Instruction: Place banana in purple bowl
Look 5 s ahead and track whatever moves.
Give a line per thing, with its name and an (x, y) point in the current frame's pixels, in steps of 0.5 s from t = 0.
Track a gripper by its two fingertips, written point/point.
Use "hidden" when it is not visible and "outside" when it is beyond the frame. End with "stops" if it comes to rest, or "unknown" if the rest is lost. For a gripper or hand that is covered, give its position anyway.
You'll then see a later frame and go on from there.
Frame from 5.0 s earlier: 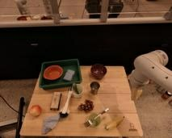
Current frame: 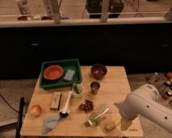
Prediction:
robot's right gripper: (124, 130)/(116, 106) (126, 135)/(119, 111) (125, 136)/(118, 113) outside/(119, 115) outside/(120, 116) outside/(120, 117) (125, 136)/(121, 119) outside/(122, 118) outside/(117, 117) outside/(113, 117) (120, 135)/(115, 122)

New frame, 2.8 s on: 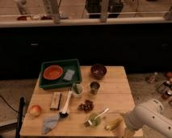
yellow banana: (115, 123) (115, 123) (115, 123) (115, 124) (115, 125) (115, 123) (113, 119) (112, 115) (111, 111) (110, 107) (109, 103)
robot's right gripper: outside/(121, 117) outside/(121, 118) outside/(120, 117) outside/(114, 117) (120, 136)/(113, 119) (119, 132)/(116, 124) (118, 128)/(118, 127) (118, 129)/(117, 126) (118, 124)/(118, 122) (115, 116)/(115, 115) (112, 110)/(111, 108)

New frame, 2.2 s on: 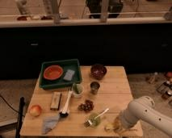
yellow banana: (115, 126) (114, 122) (113, 118) (112, 114) (111, 110) (109, 106) (108, 102) (107, 98) (106, 94) (105, 90) (103, 86)
robot's right gripper: (120, 135)/(115, 122) (119, 130)/(117, 126) (118, 128)/(118, 127) (118, 127)/(117, 124) (118, 122)/(117, 120) (113, 113)/(113, 112) (110, 107)/(110, 106) (109, 101)/(108, 99) (108, 95)/(107, 94) (106, 91)/(106, 90) (105, 88)/(104, 87)

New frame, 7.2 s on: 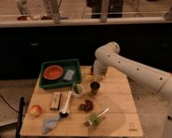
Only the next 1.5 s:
yellow banana: (94, 77) (97, 71) (99, 68) (99, 66)
robot's right gripper: (95, 79)/(95, 78) (97, 73)/(97, 72) (99, 71)/(98, 70) (100, 67)/(99, 66)

